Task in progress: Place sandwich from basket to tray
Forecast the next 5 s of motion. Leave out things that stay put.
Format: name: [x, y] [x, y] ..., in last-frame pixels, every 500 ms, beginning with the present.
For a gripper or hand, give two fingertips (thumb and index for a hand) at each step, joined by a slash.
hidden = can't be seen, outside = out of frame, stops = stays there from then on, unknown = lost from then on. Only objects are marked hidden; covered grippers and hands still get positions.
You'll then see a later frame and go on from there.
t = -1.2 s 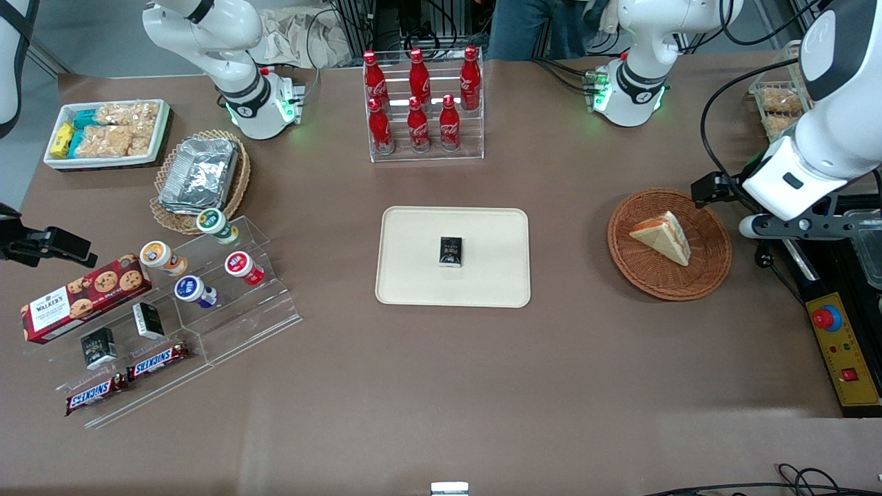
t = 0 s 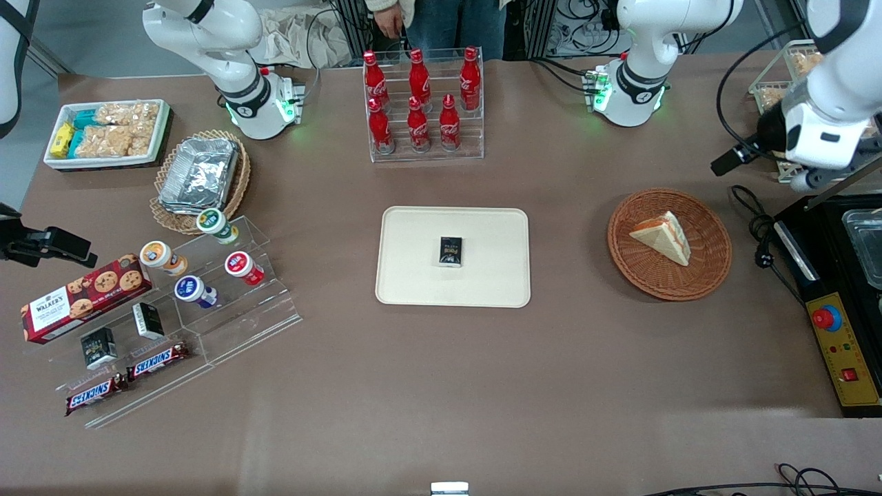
triangular wrapped sandwich: [663, 237] [663, 237] [663, 237] [663, 237] [663, 237] [663, 237] [676, 223] [687, 194] [651, 193] [576, 220] [528, 241]
human hand: [402, 28]/[397, 39] [416, 17]/[411, 27] [430, 7]/[425, 16] [414, 15]/[408, 24] [391, 27]/[385, 37] [371, 38]/[366, 49] [416, 23]/[411, 35] [447, 16]/[442, 28] [414, 23]/[409, 35] [363, 33]/[358, 46] [333, 42]/[329, 55]
gripper: [717, 172]/[757, 148] [702, 167]/[731, 134] [682, 204]/[707, 171] [662, 219]/[683, 190] [660, 237]/[678, 209] [660, 240]/[672, 220] [671, 229]/[679, 220] [697, 174]/[707, 172] [640, 162]/[650, 164] [560, 200]/[569, 202] [521, 224]/[529, 226]

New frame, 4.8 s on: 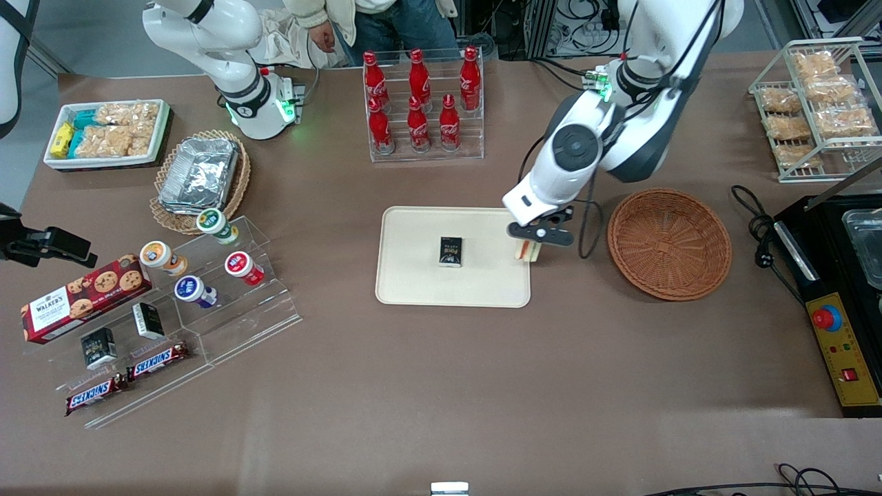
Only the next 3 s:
triangular wrapped sandwich: [531, 237] [525, 246] [519, 251] stops
gripper: [529, 219]/[537, 221] [521, 235]/[529, 236] [518, 241]/[525, 242] [510, 243]/[528, 245] [508, 229]/[547, 233] [552, 228]/[598, 231] [662, 214]/[715, 213]

